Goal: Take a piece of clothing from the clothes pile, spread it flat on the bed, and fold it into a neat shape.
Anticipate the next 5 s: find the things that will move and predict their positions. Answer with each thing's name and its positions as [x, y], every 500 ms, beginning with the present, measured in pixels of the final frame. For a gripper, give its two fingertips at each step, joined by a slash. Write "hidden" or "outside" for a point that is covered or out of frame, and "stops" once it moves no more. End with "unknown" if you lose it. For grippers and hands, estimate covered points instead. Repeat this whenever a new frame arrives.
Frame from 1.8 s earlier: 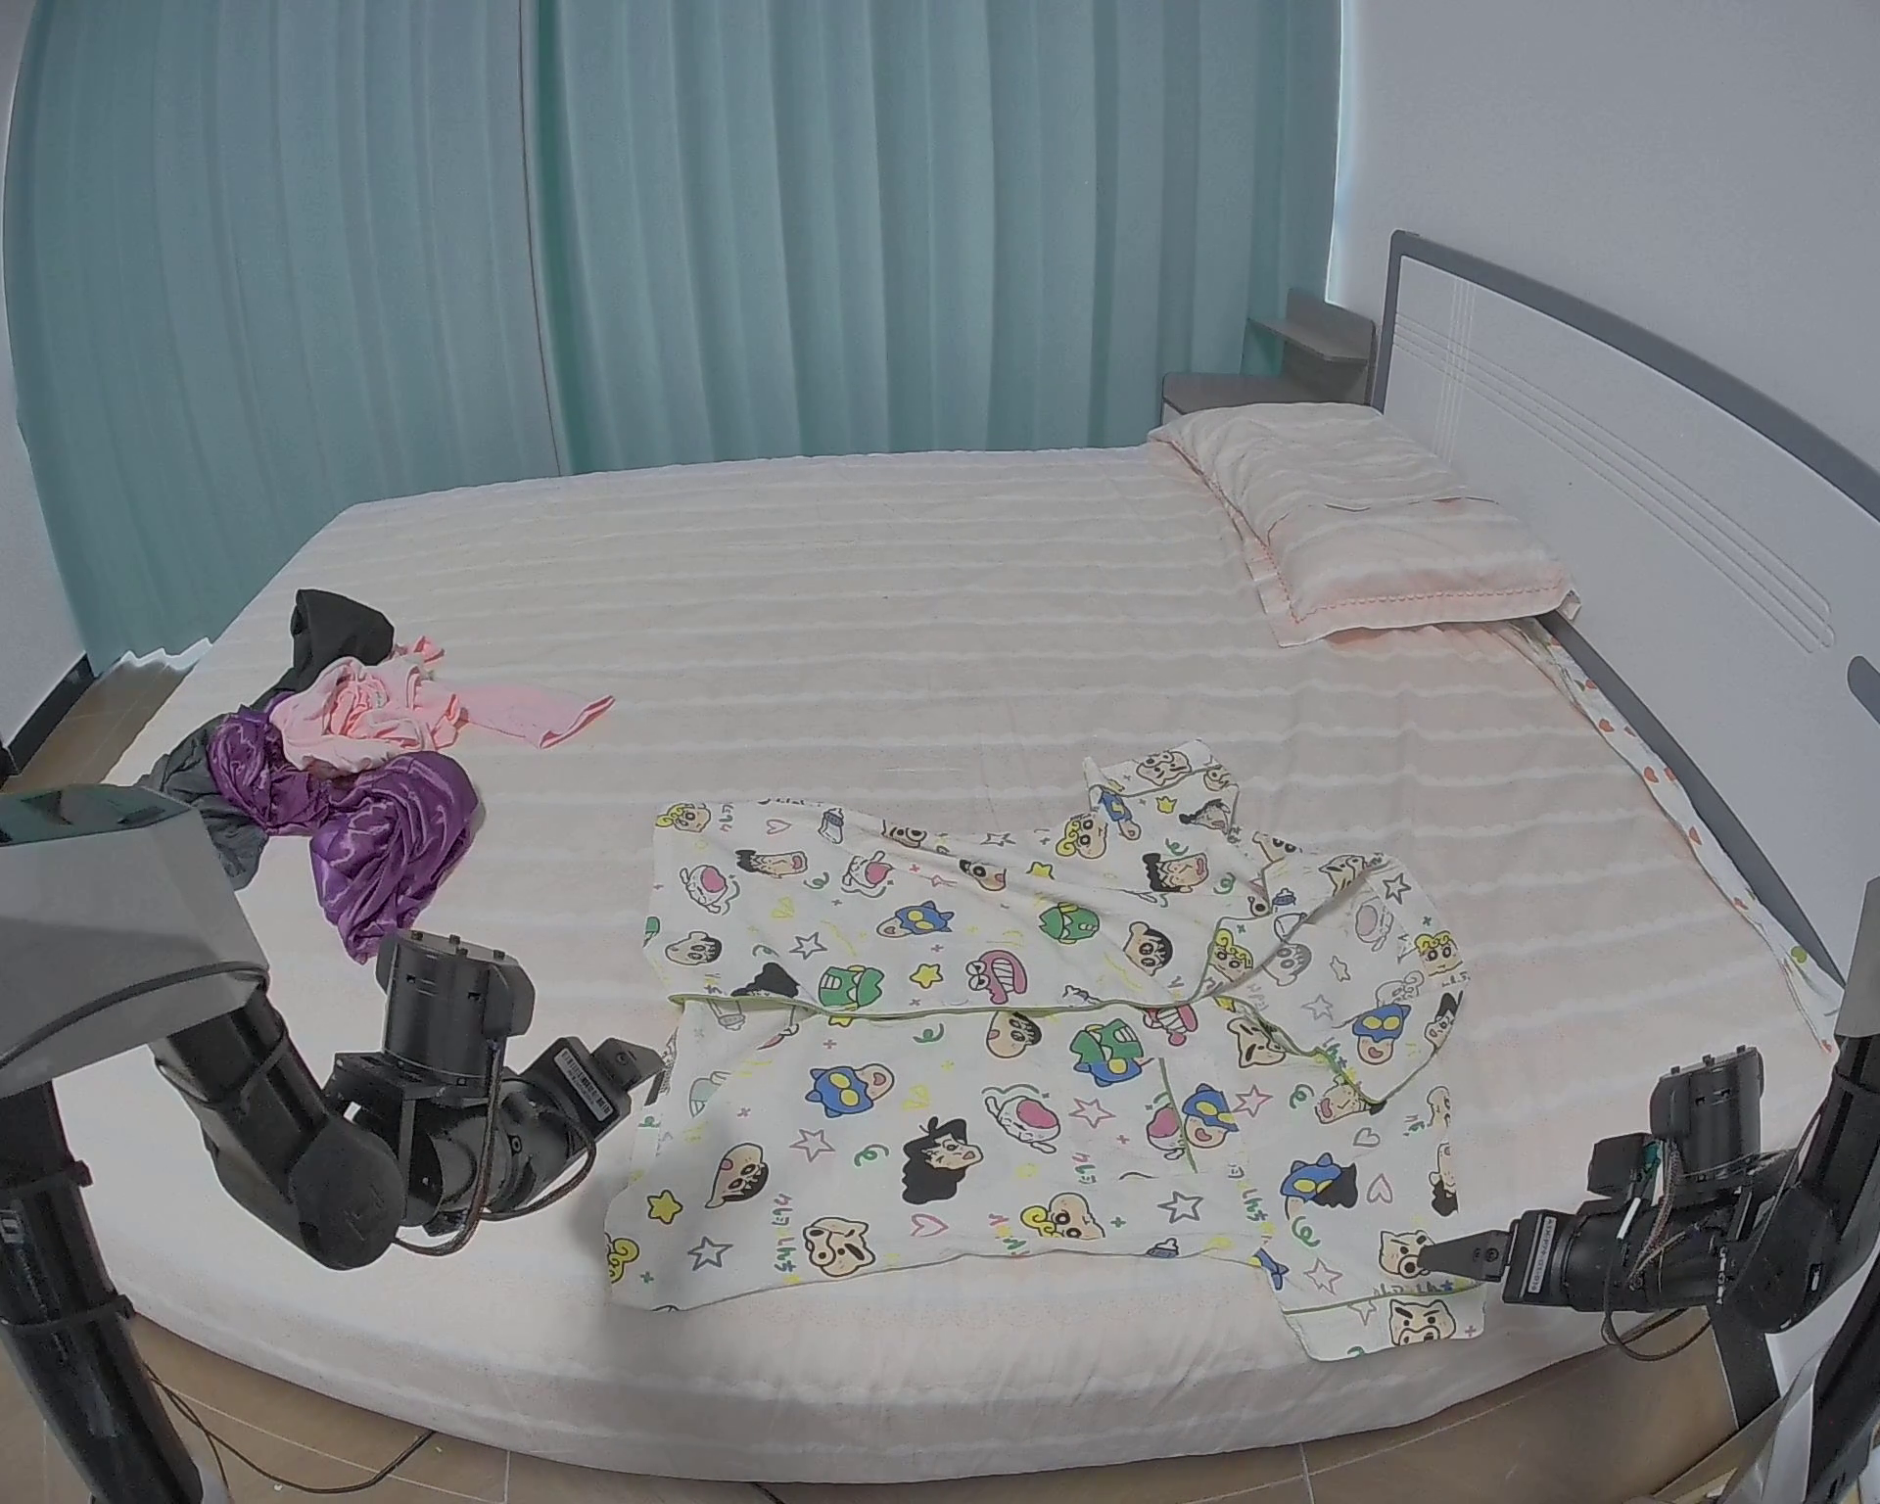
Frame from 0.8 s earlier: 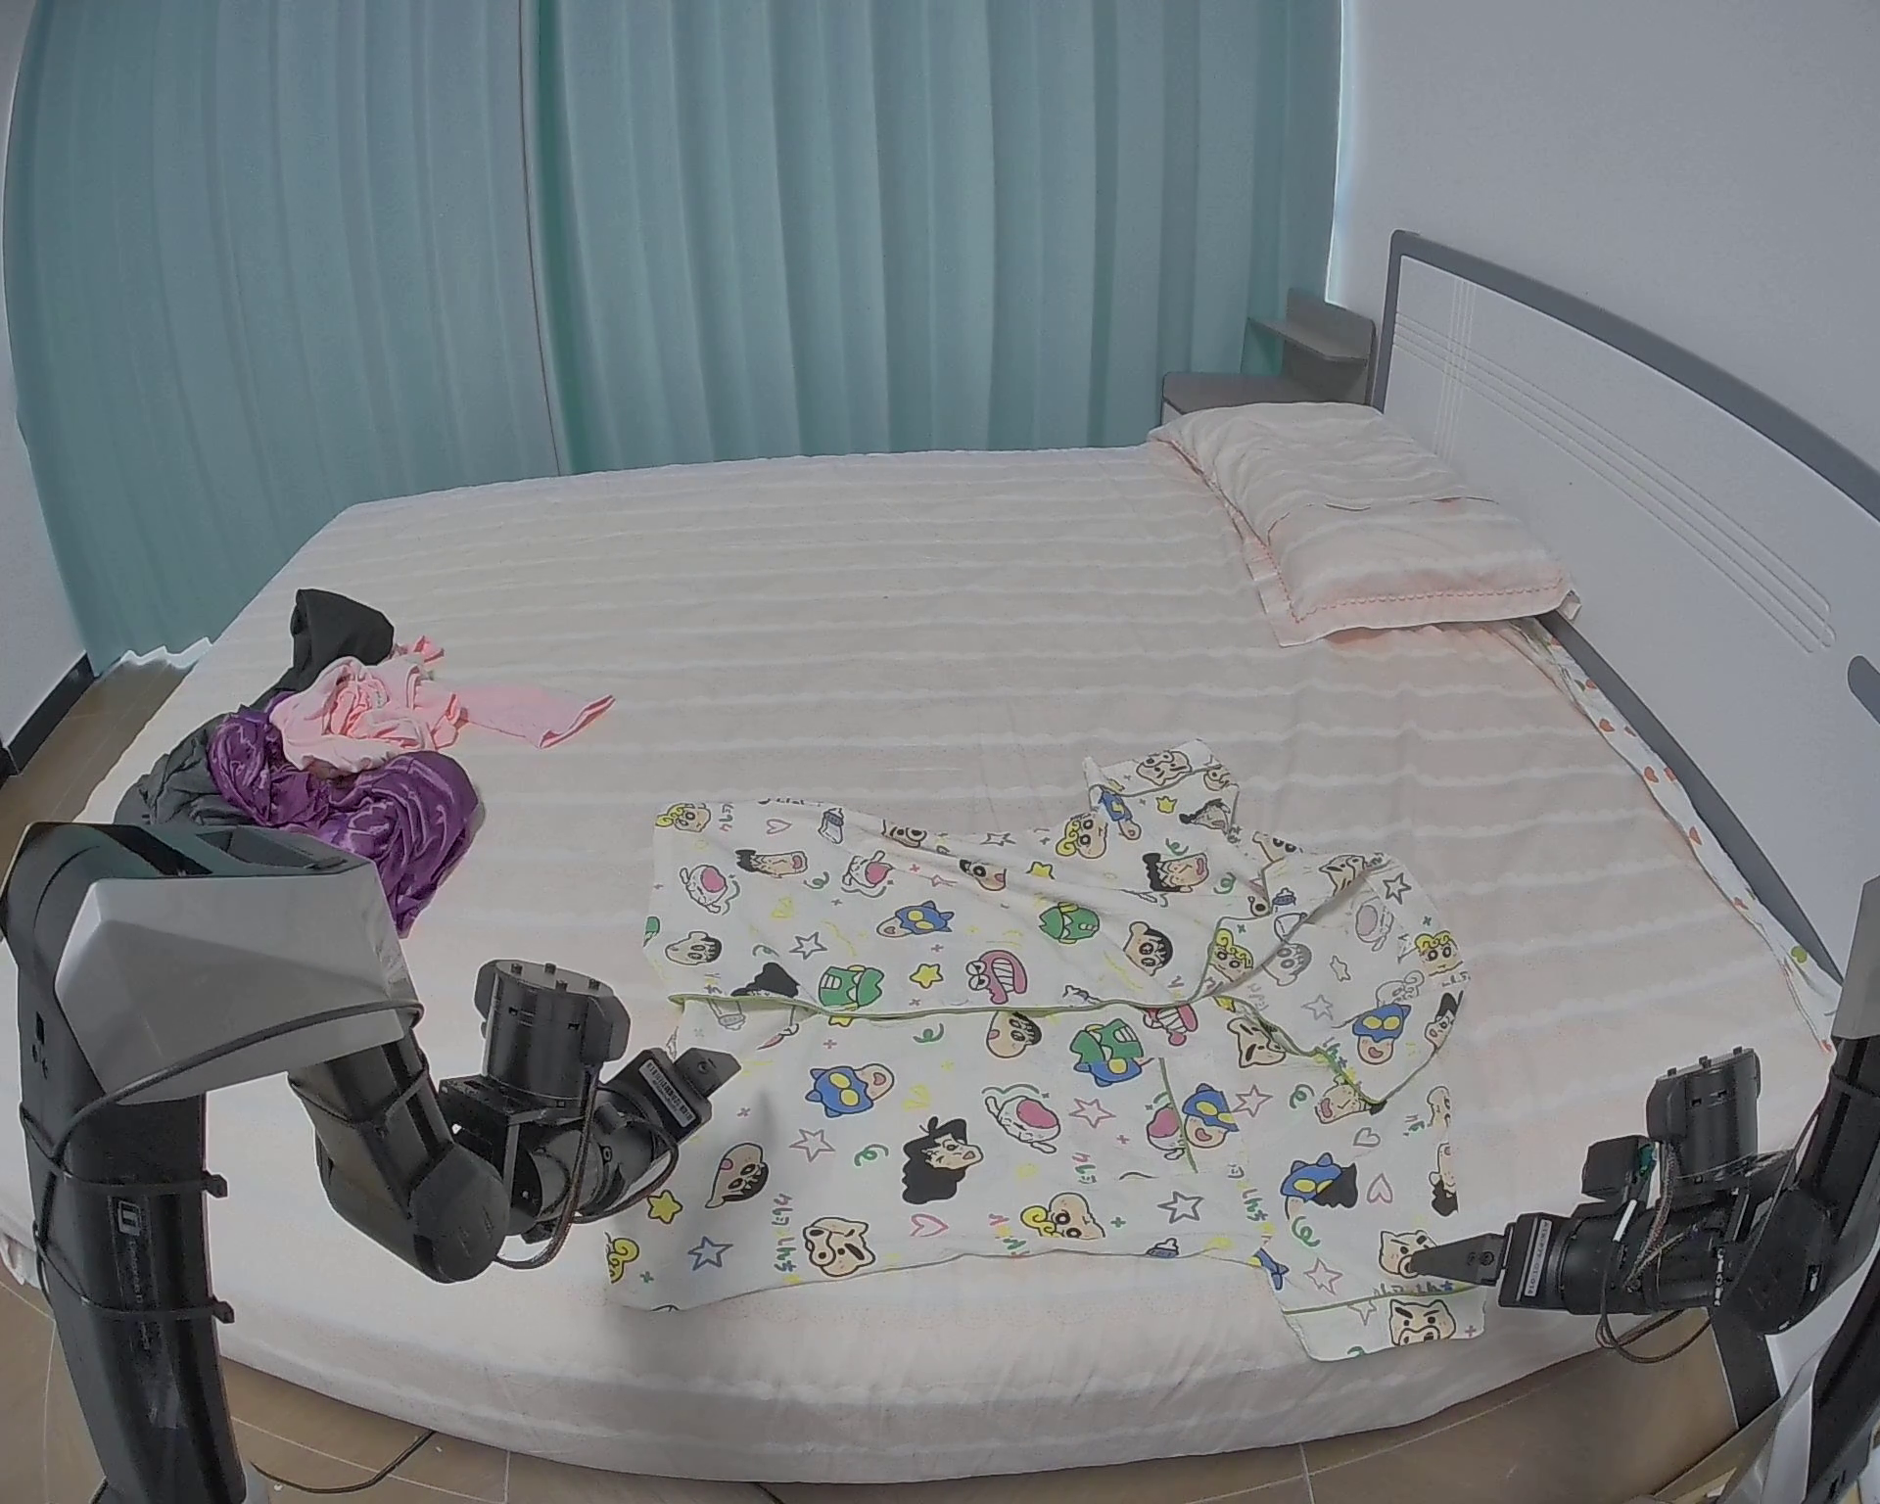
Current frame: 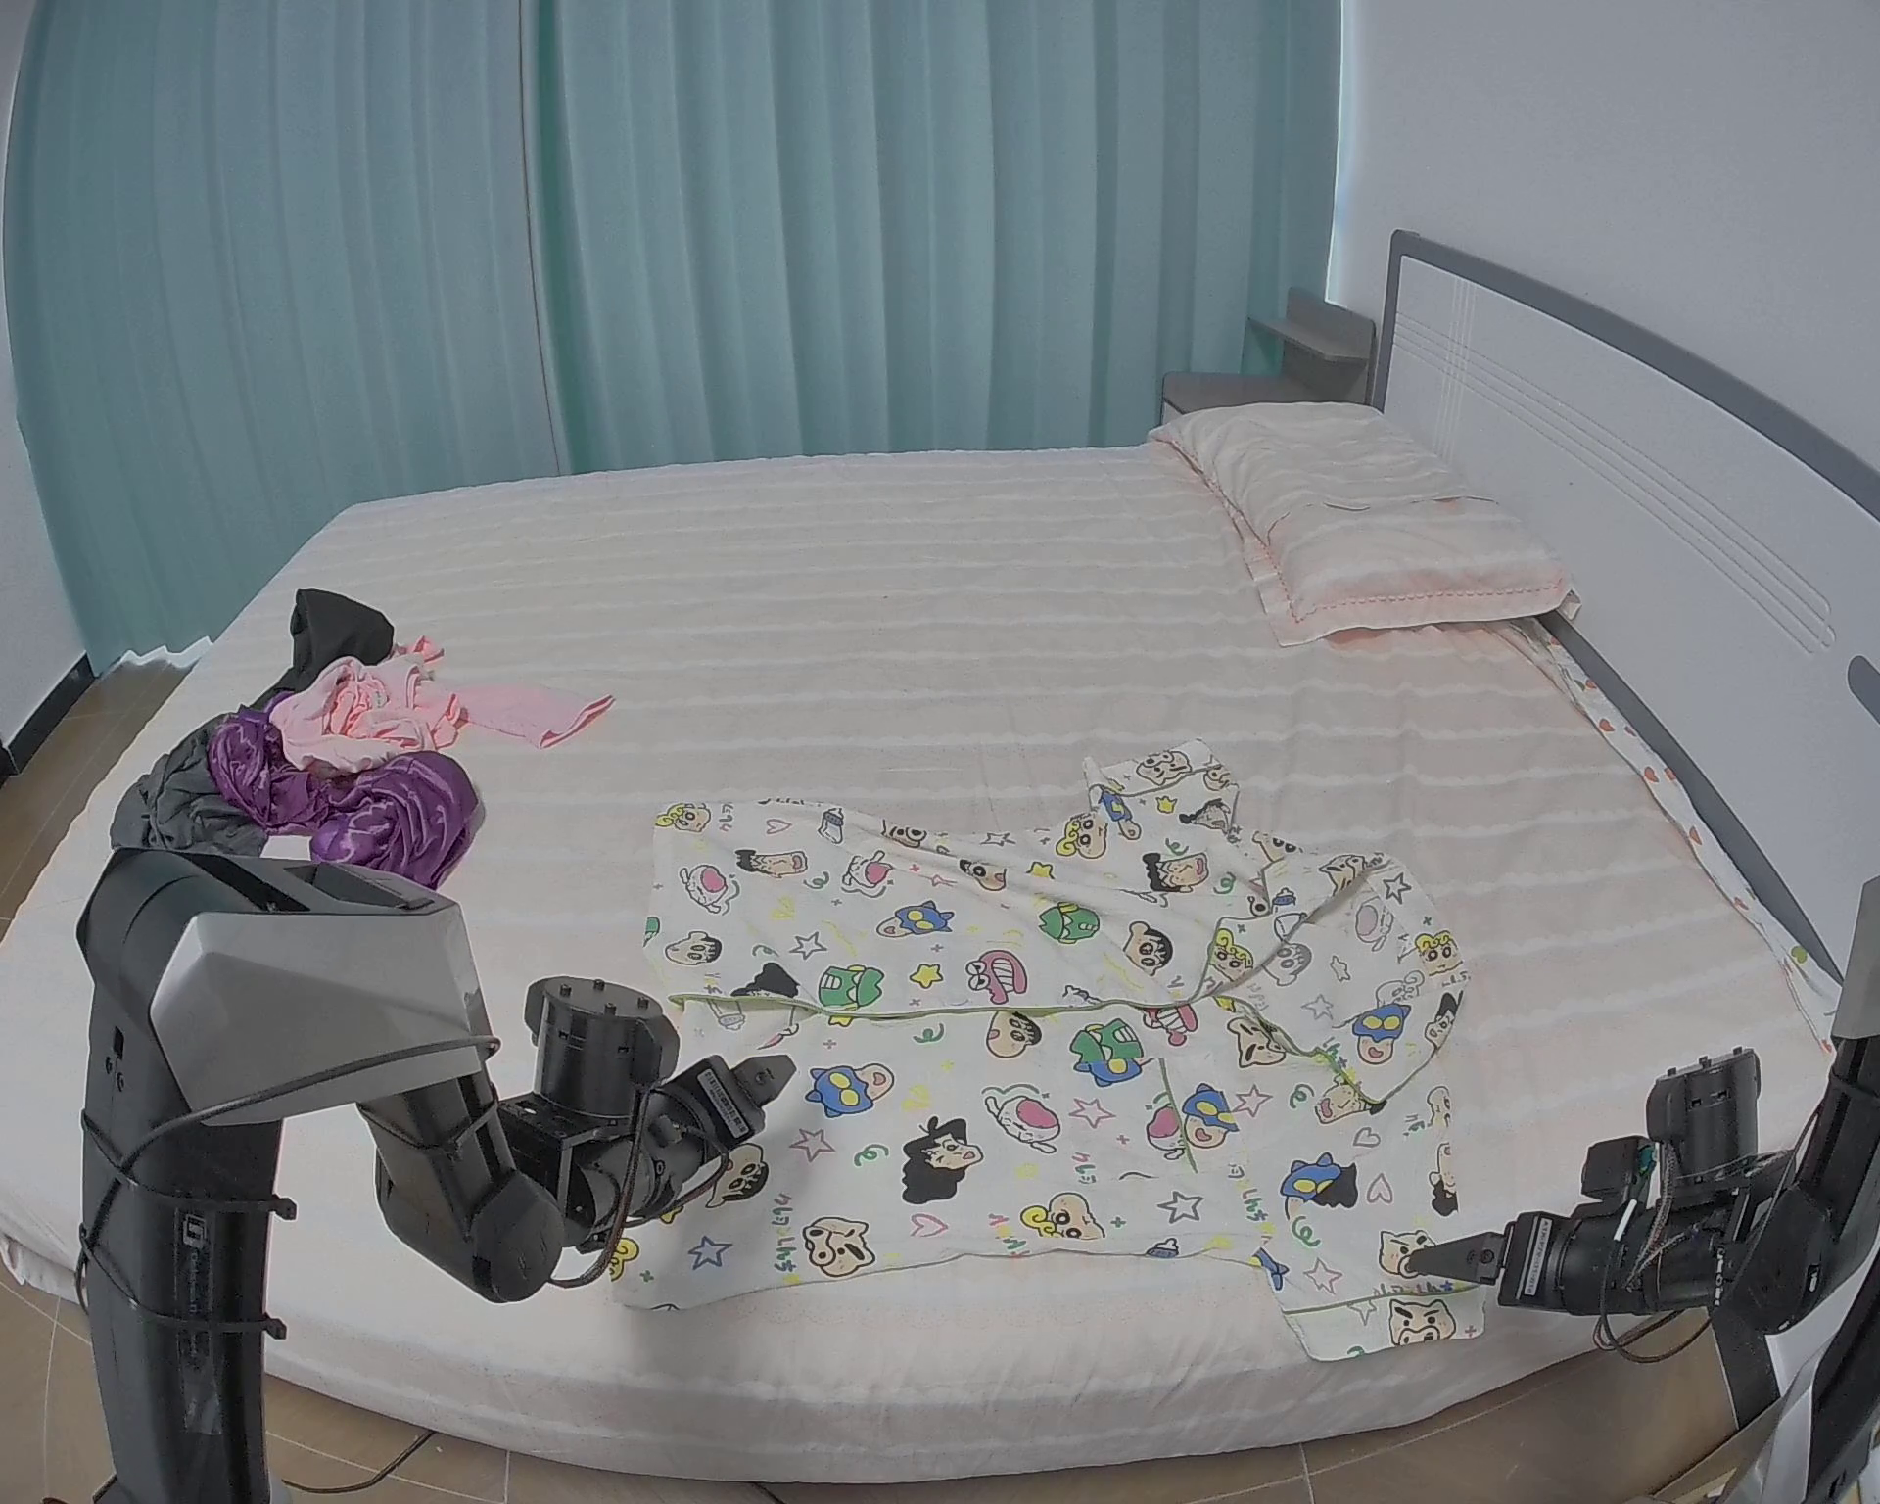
robot's left gripper: [684, 1131]/[789, 1071] [762, 1148]/[876, 1095] [882, 1215]/[1013, 1183] [839, 1191]/[976, 1157] [811, 1135]/[950, 1086] [743, 1186]/[858, 1112] [757, 1188]/[841, 1081] [784, 1151]/[793, 1138] [772, 1213]/[777, 1209] [800, 1280]/[806, 1277] [786, 1229]/[792, 1225]

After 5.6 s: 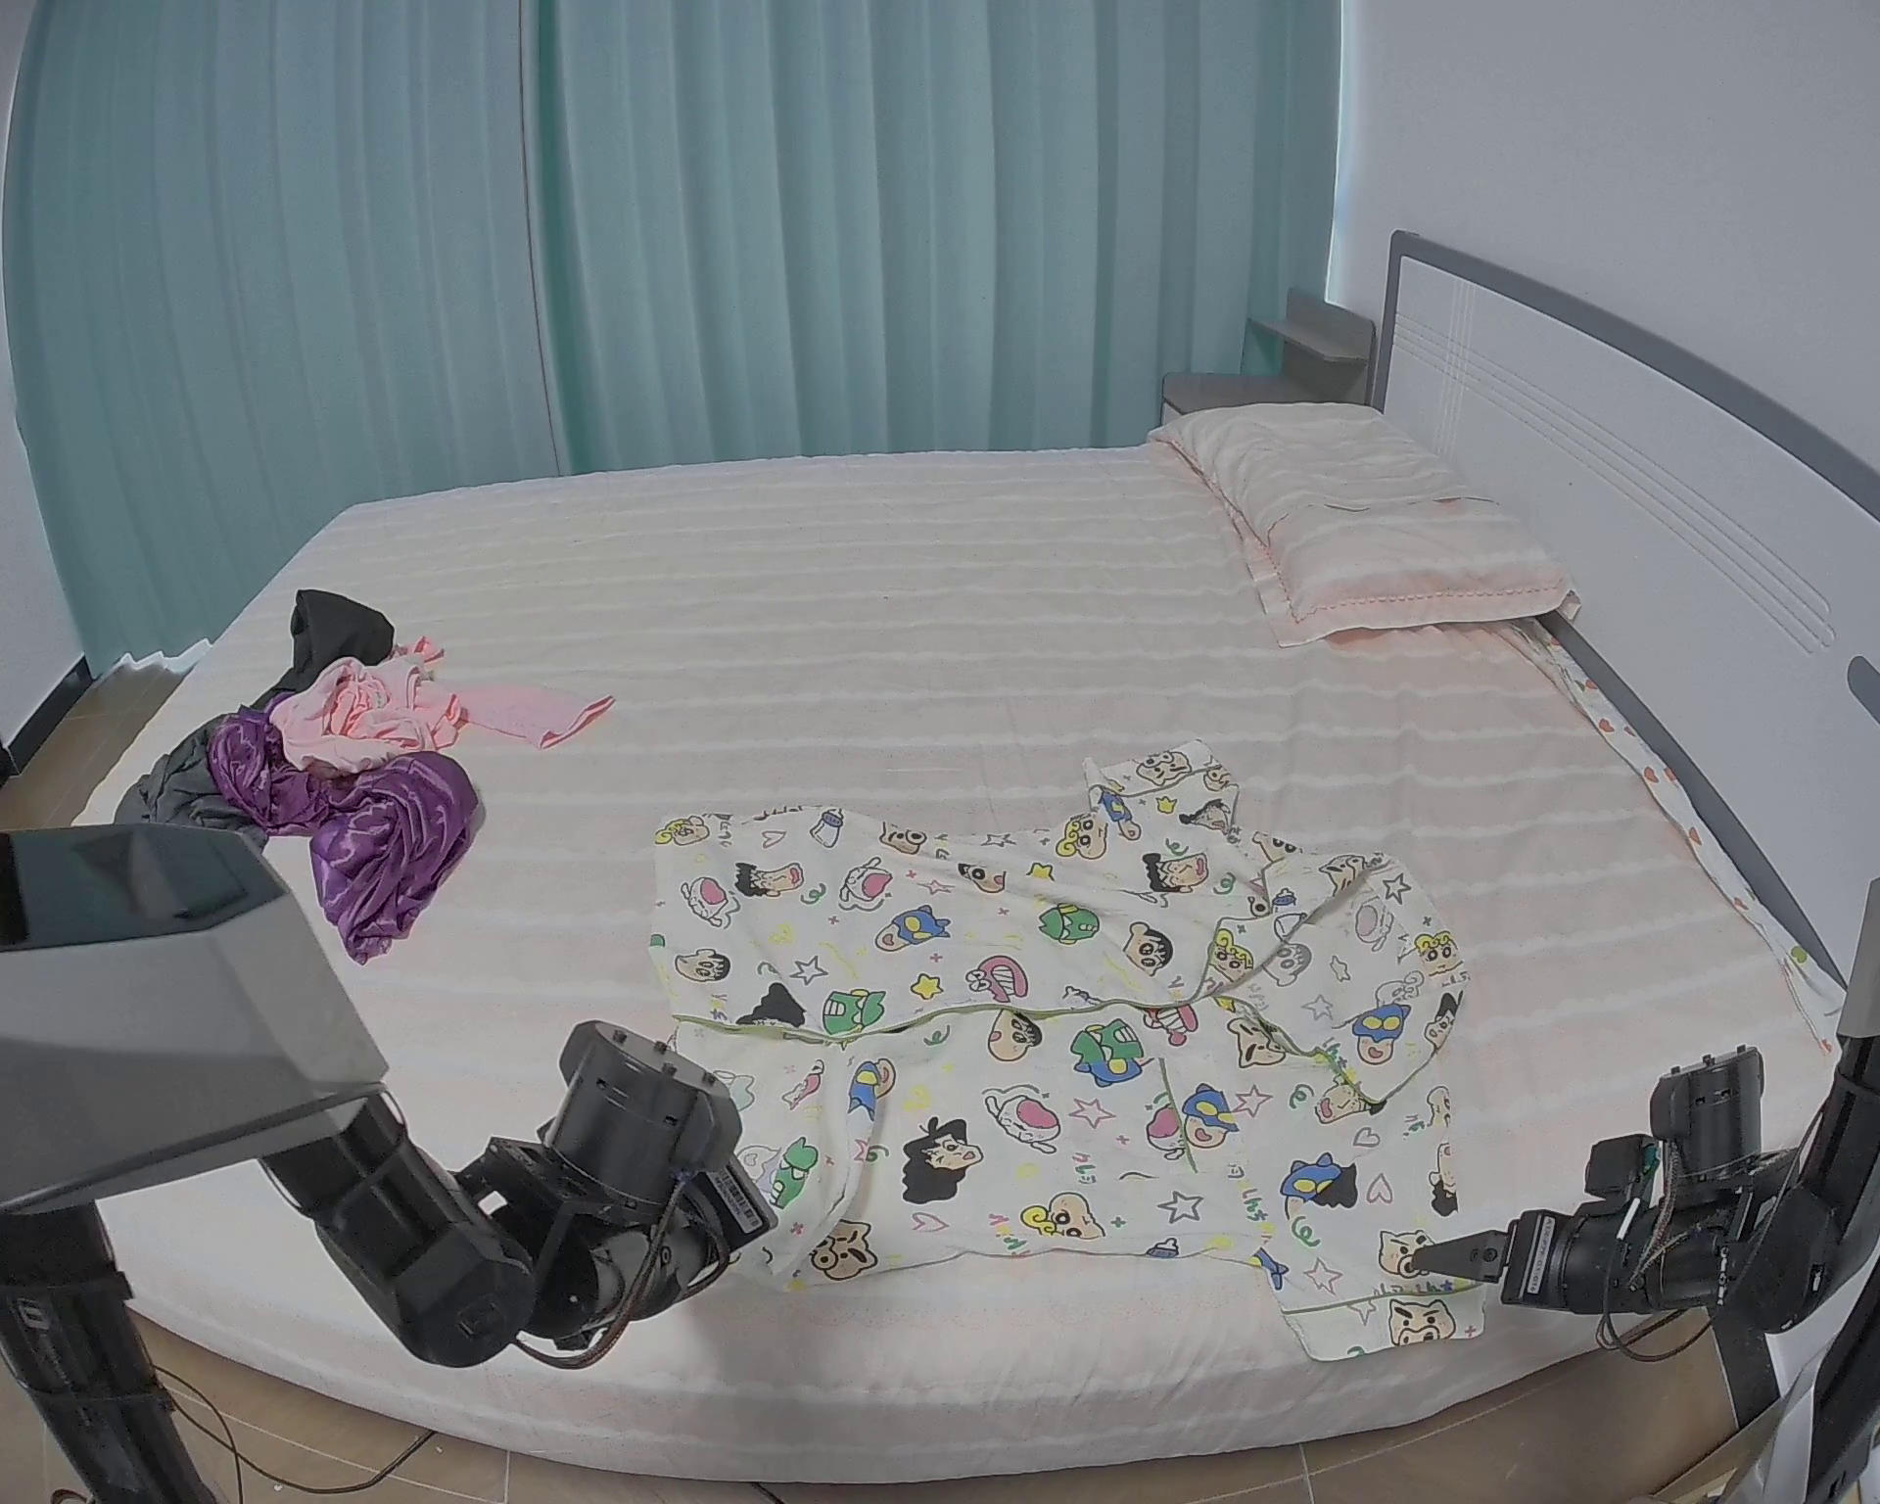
robot's left gripper: [716, 1218]/[722, 1215] [754, 1267]/[760, 1265] [794, 1295]/[800, 1293] [731, 1214]/[763, 1197] [661, 1249]/[787, 1165] [738, 1255]/[843, 1146] [743, 1266]/[845, 1160] [733, 1257]/[833, 1153] [753, 1202]/[757, 1197] [708, 1116]/[713, 1113] [636, 1075]/[641, 1073]

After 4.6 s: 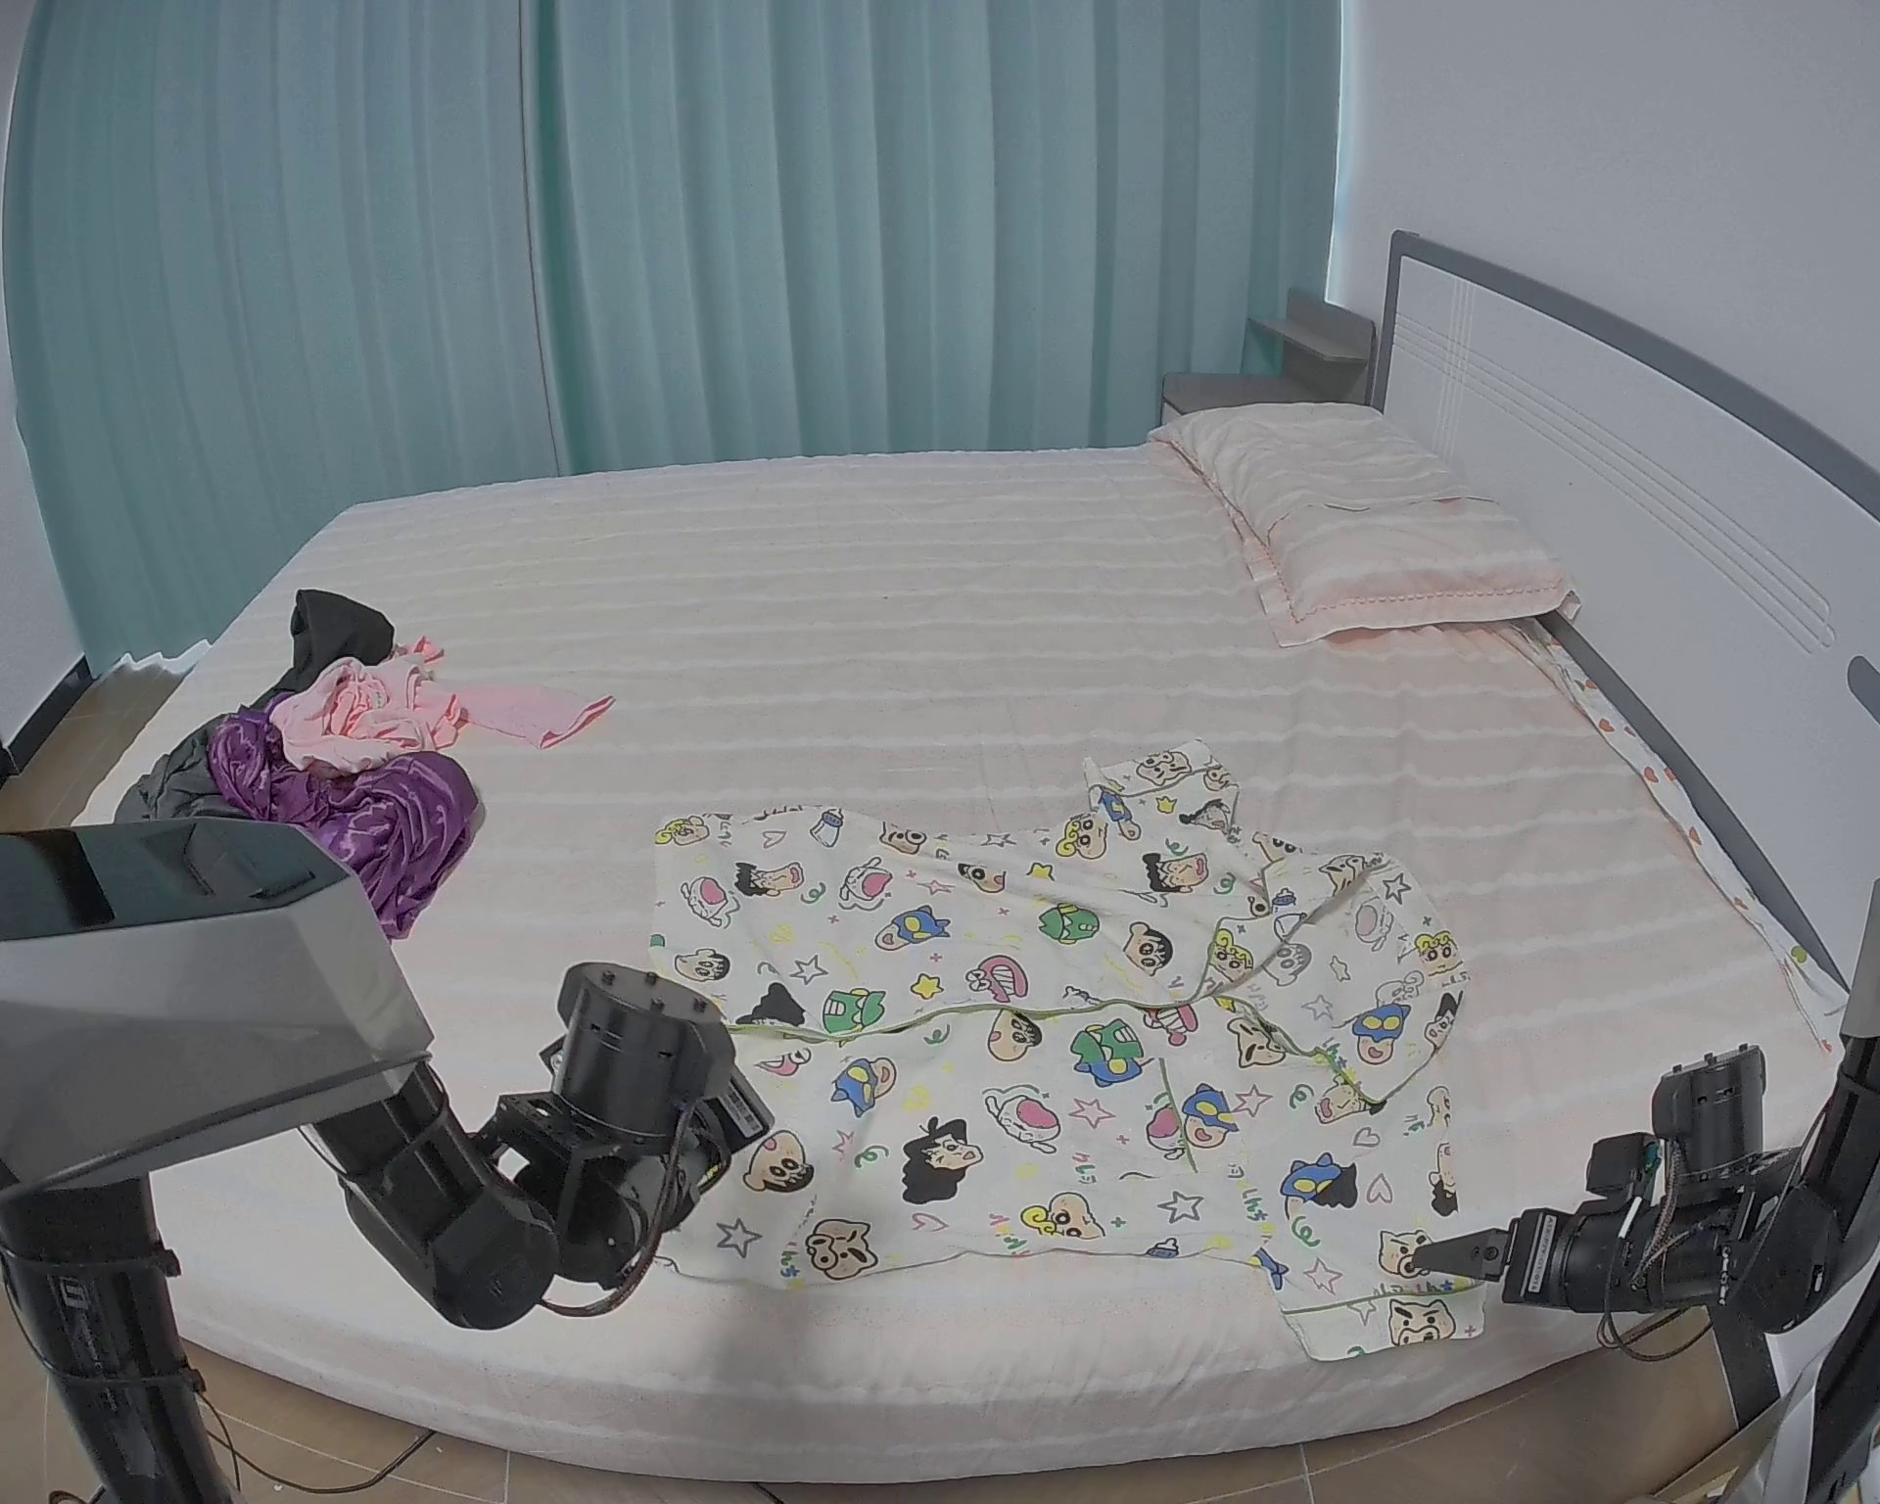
robot's left gripper: [688, 1085]/[694, 1081] [623, 1095]/[634, 1091] [558, 1112]/[662, 1049] [594, 1084]/[663, 1012] [626, 1083]/[699, 1023] [637, 1132]/[725, 1097] [657, 1102]/[744, 1061] [638, 1019]/[722, 960] [622, 1002]/[695, 936] [657, 1078]/[747, 1039] [689, 1093]/[779, 1057]

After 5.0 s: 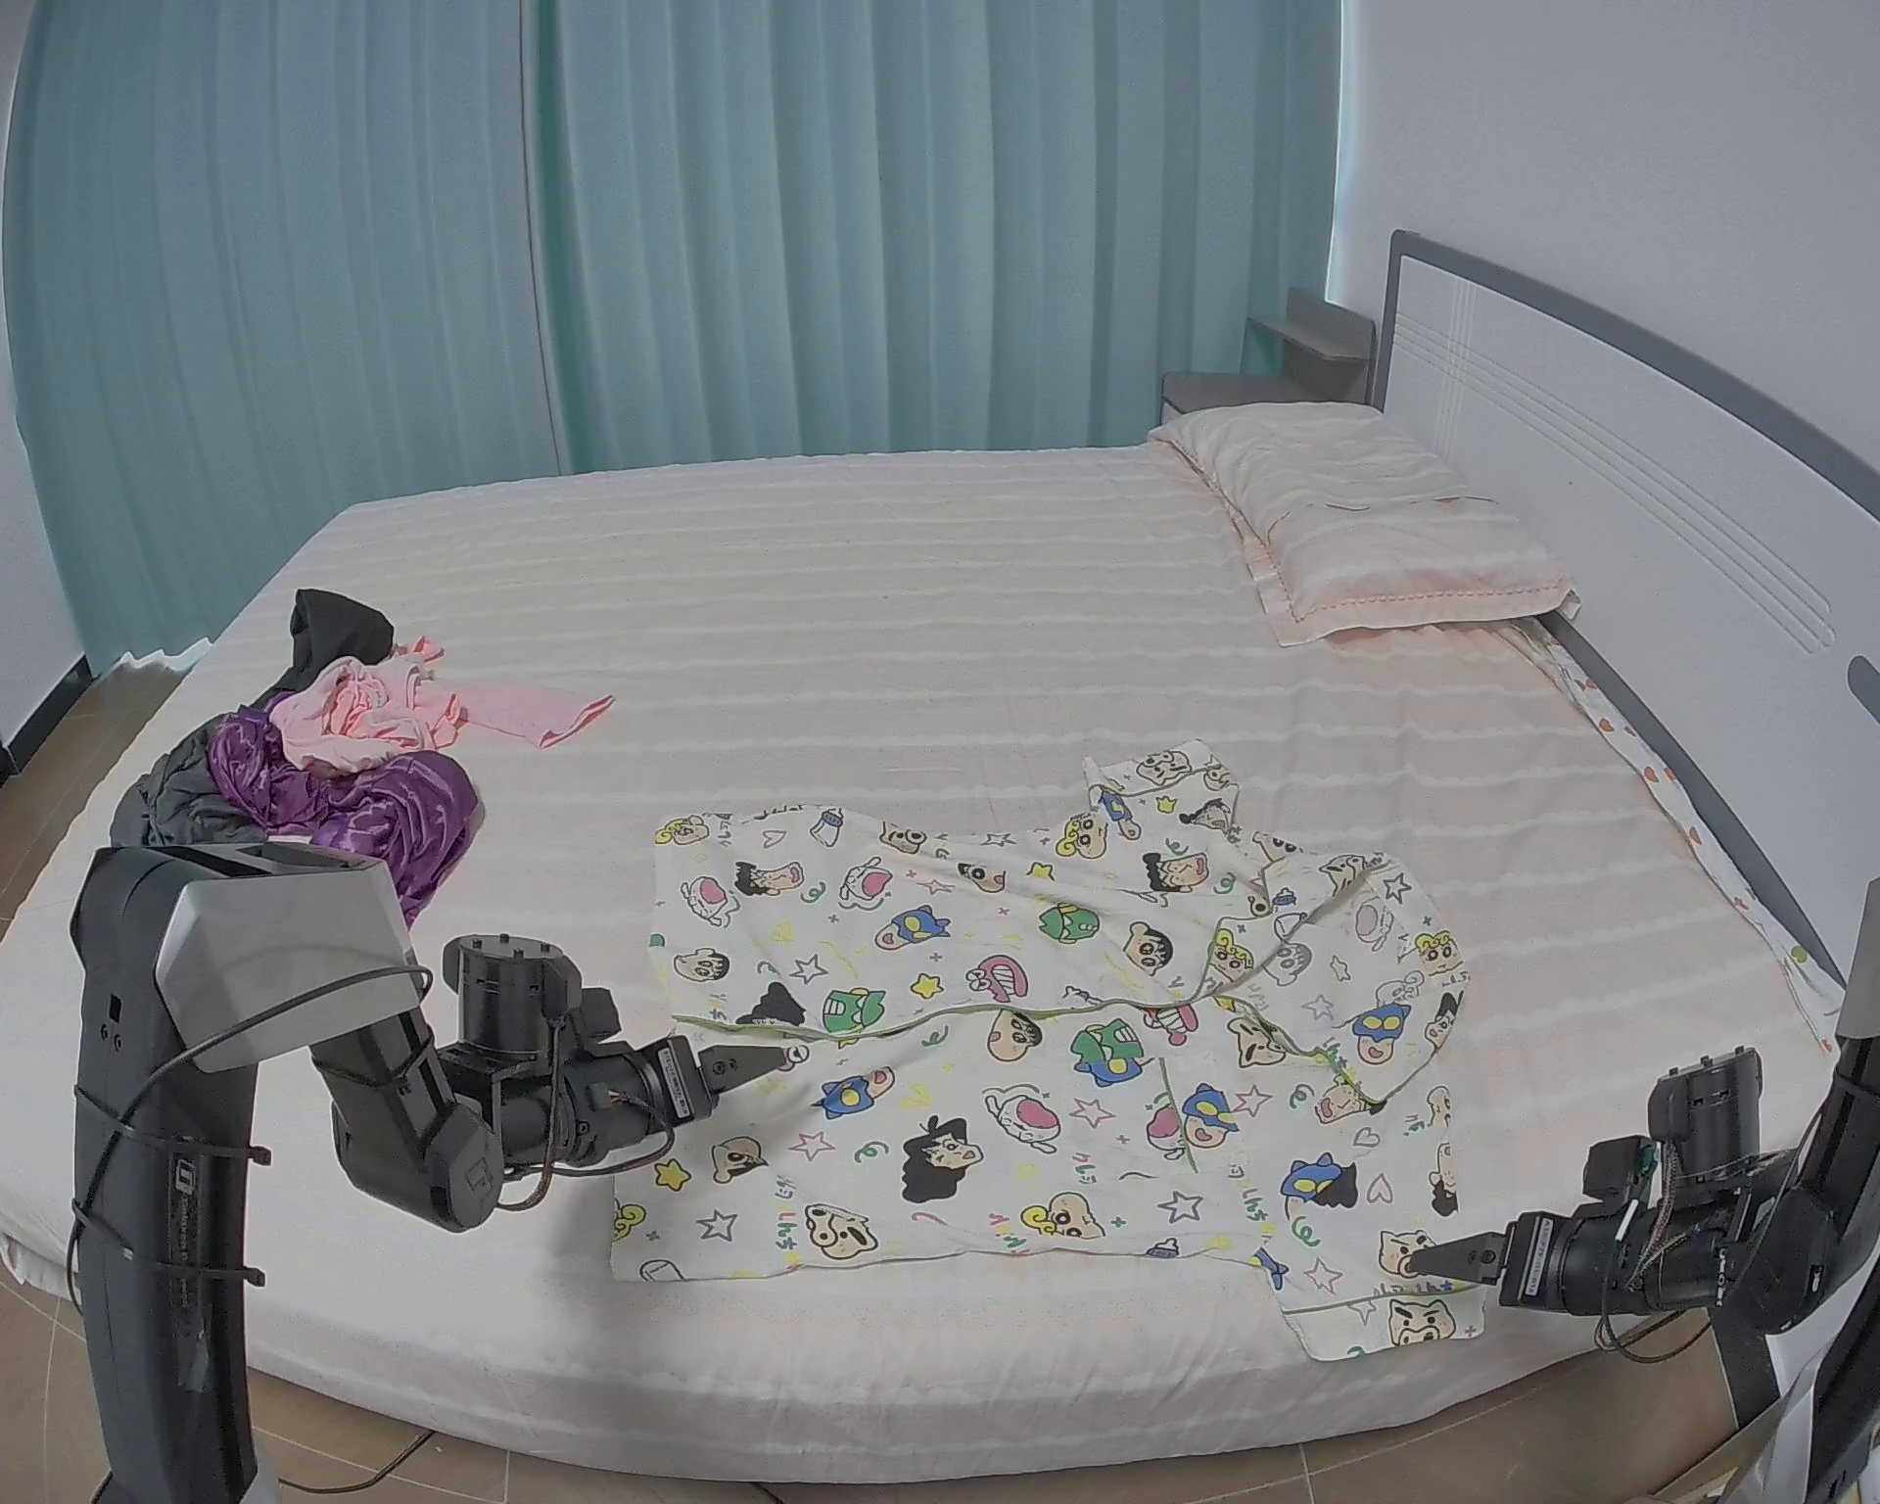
robot's left gripper: [689, 1093]/[779, 1057] [705, 1062]/[792, 1025] [624, 963]/[691, 898] [640, 1034]/[718, 980] [662, 1078]/[750, 1043] [715, 1141]/[816, 1128] [655, 1113]/[752, 1089] [607, 1171]/[698, 1116] [606, 1260]/[714, 1212] [607, 1269]/[718, 1227] [643, 1286]/[648, 1285]

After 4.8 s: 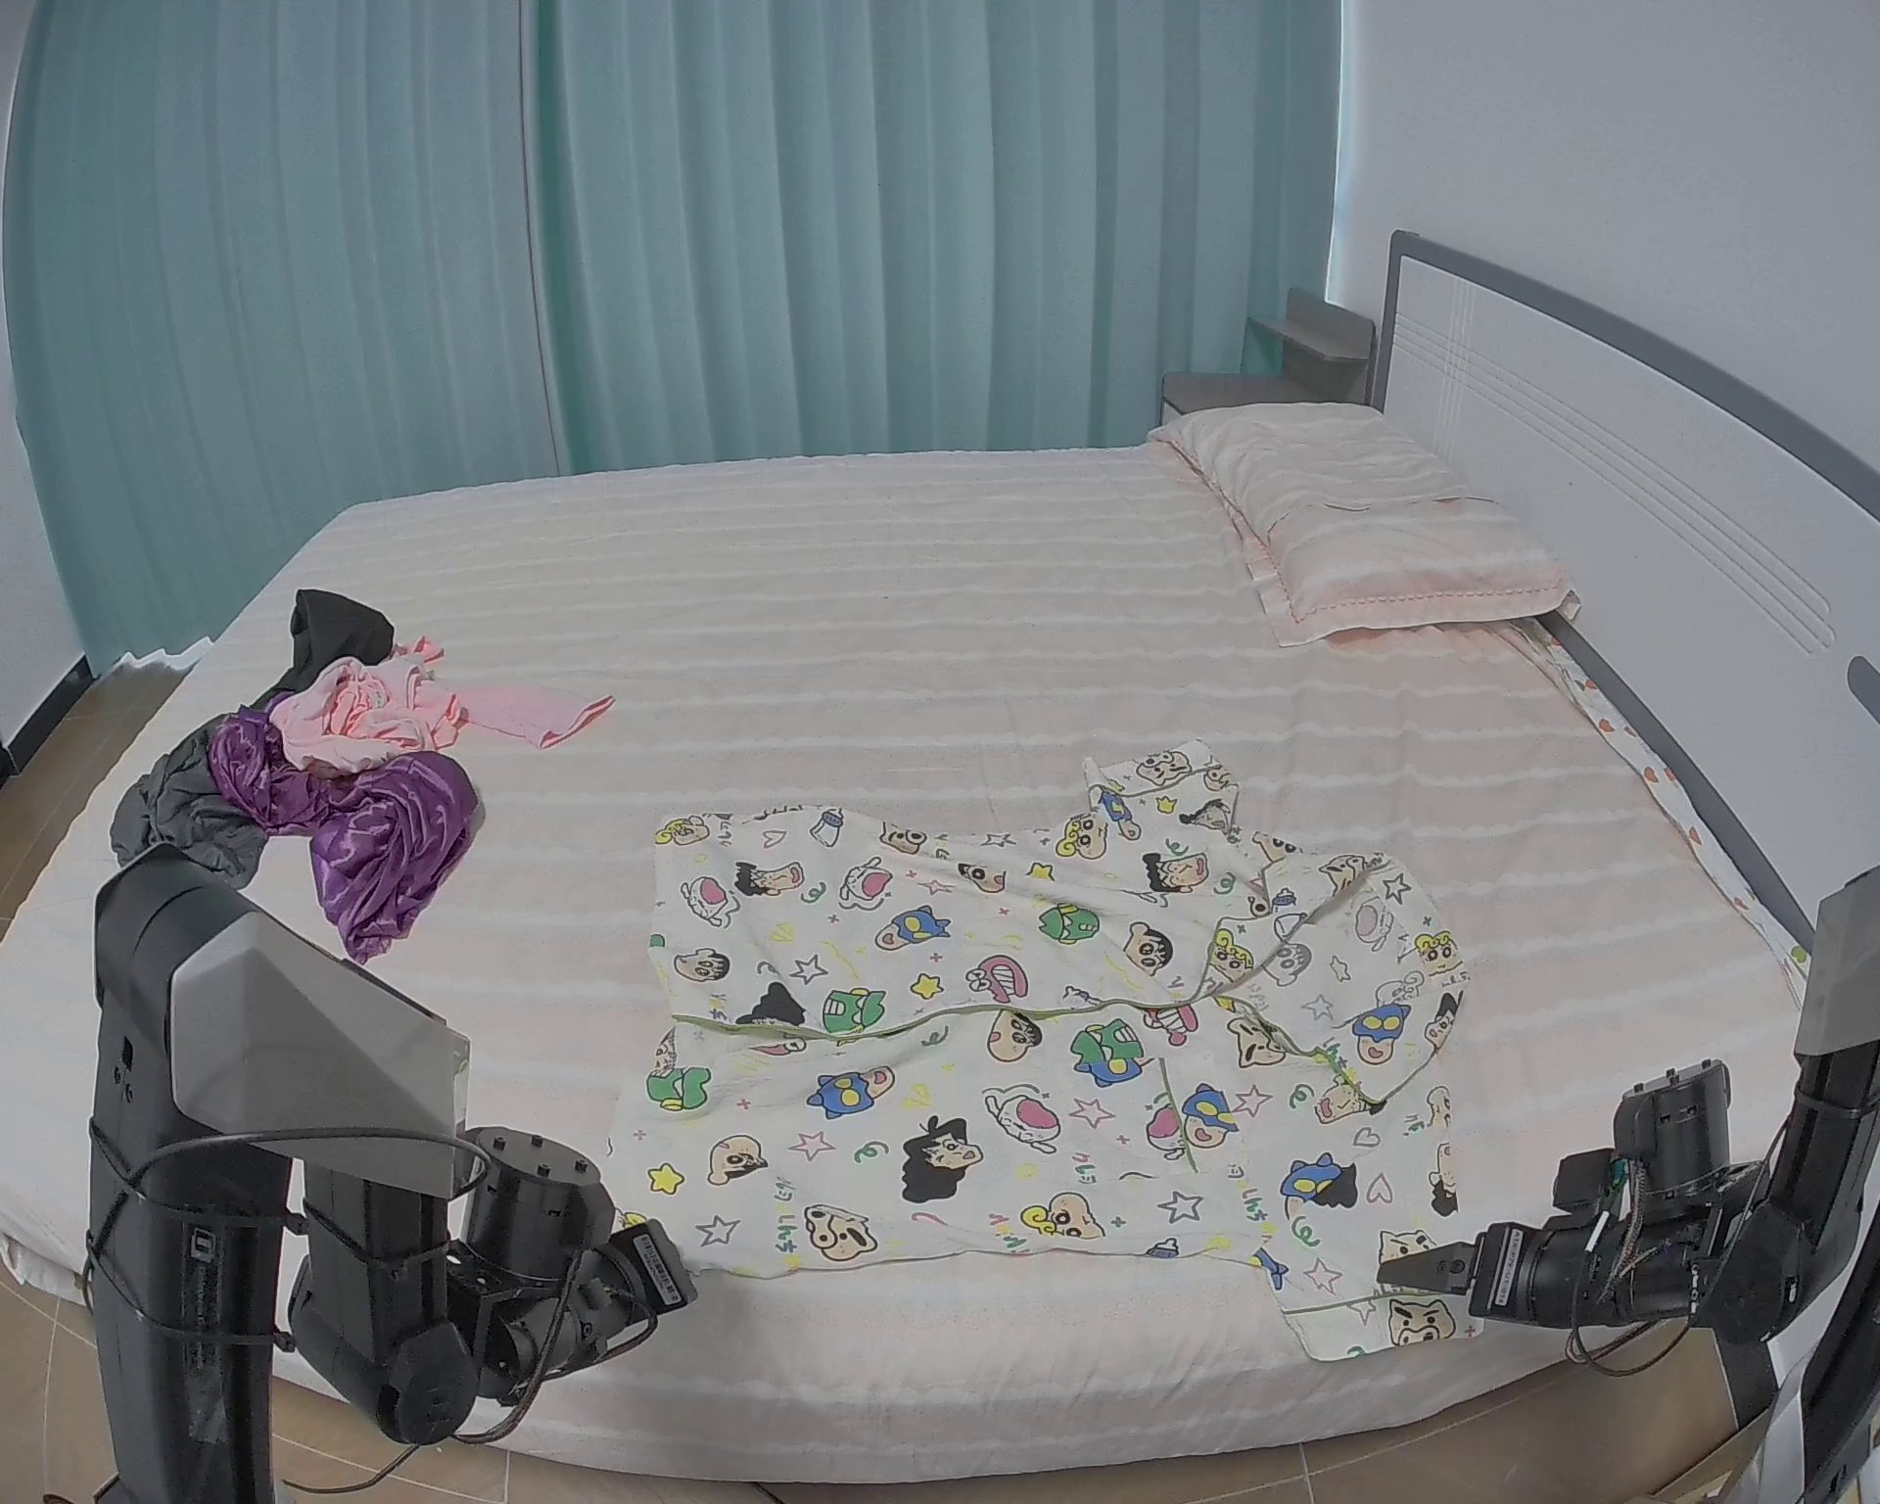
white cartoon-print pajama shirt: [1066, 1057] [1061, 1063] [1052, 1066] [1052, 1066] [1050, 1074] [1049, 1081] [1047, 1086] [1044, 1090] [1041, 1094] [1043, 1136] [1026, 1176]
robot's left gripper: [653, 1260]/[663, 1256] [616, 1304]/[621, 1303] [598, 1300]/[603, 1299] [601, 1299]/[606, 1298] [603, 1293]/[608, 1292] [589, 1284]/[594, 1284] [573, 1320]/[578, 1320] [535, 1315]/[615, 1317] [488, 1181]/[616, 1162] [483, 1102]/[597, 1053] [500, 1102]/[610, 1045]
robot's right gripper: [1385, 1270]/[1477, 1290] [1392, 1264]/[1483, 1285] [1404, 1260]/[1494, 1281] [1415, 1281]/[1436, 1282] [1430, 1335]/[1434, 1335] [1452, 1338]/[1457, 1338] [1456, 1357]/[1460, 1356] [1412, 1368]/[1490, 1360] [1410, 1339]/[1508, 1334] stops

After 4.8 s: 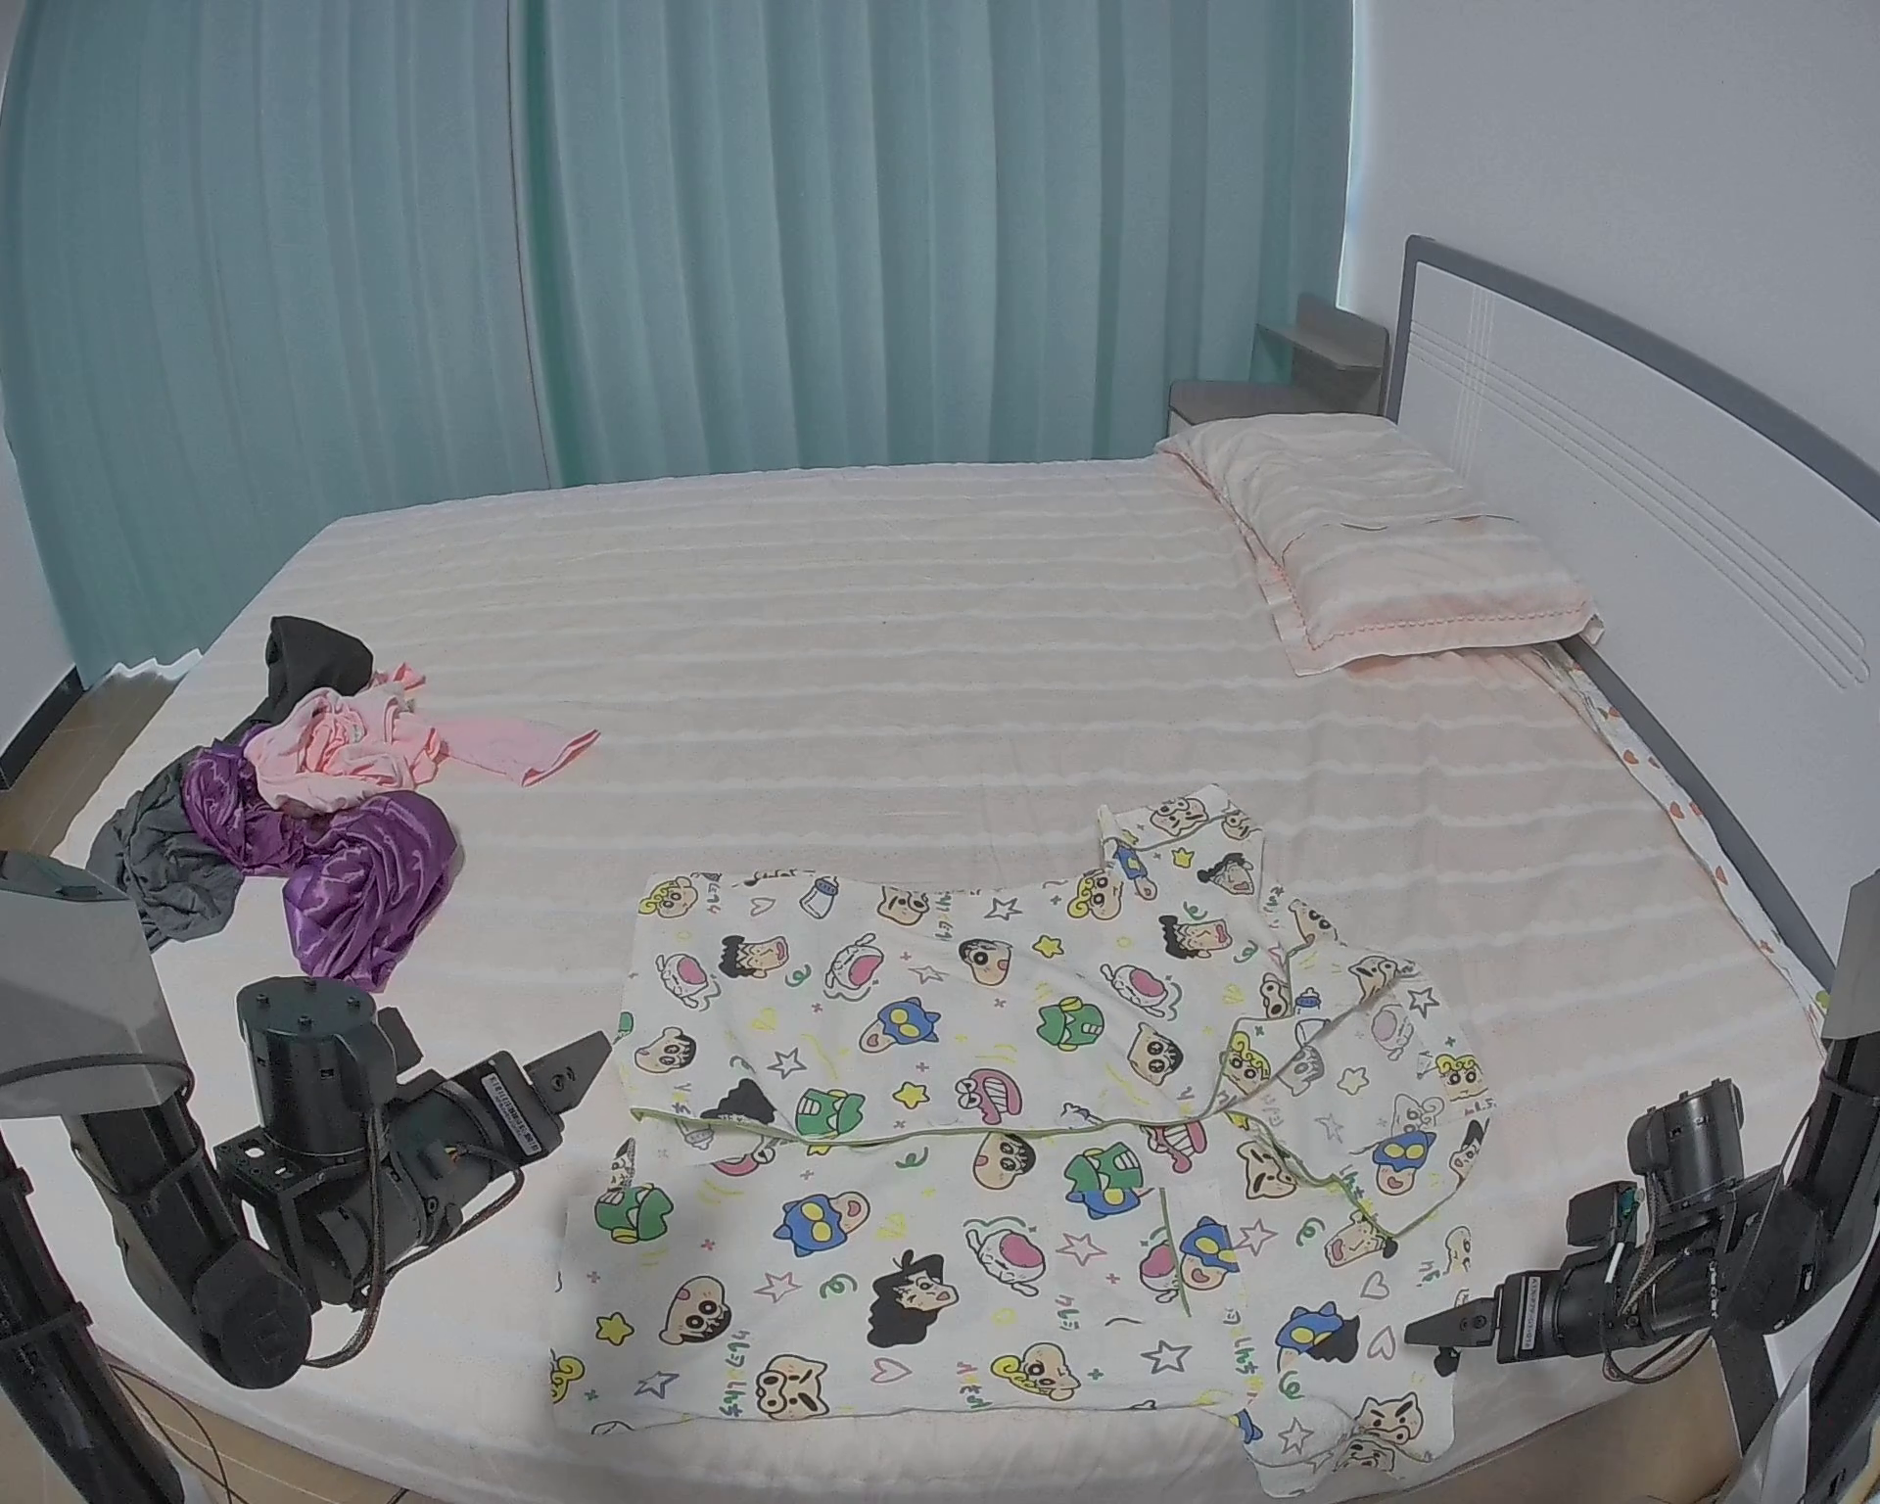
white cartoon-print pajama shirt: [1046, 1172] [1003, 1180] [967, 1191] [967, 1221] [967, 1252] stops
robot's left gripper: [489, 1098]/[600, 1042] [505, 1106]/[616, 1050] [506, 1106]/[616, 1048] [508, 1101]/[614, 1037] [513, 1102]/[618, 1037] [500, 1055]/[601, 983] [486, 947]/[562, 868] [534, 979]/[606, 907] [587, 969]/[618, 939] [564, 968]/[568, 965] [531, 978]/[535, 974]
robot's right gripper: [1411, 1332]/[1509, 1328] [1410, 1331]/[1508, 1327] [1410, 1331]/[1508, 1326] [1410, 1329]/[1507, 1325] [1409, 1329]/[1506, 1325] [1405, 1290]/[1499, 1294] [1383, 1217]/[1472, 1230] [1374, 1203]/[1461, 1217] [1367, 1112]/[1451, 1134] [1332, 973]/[1417, 1010] [1278, 878]/[1362, 921]

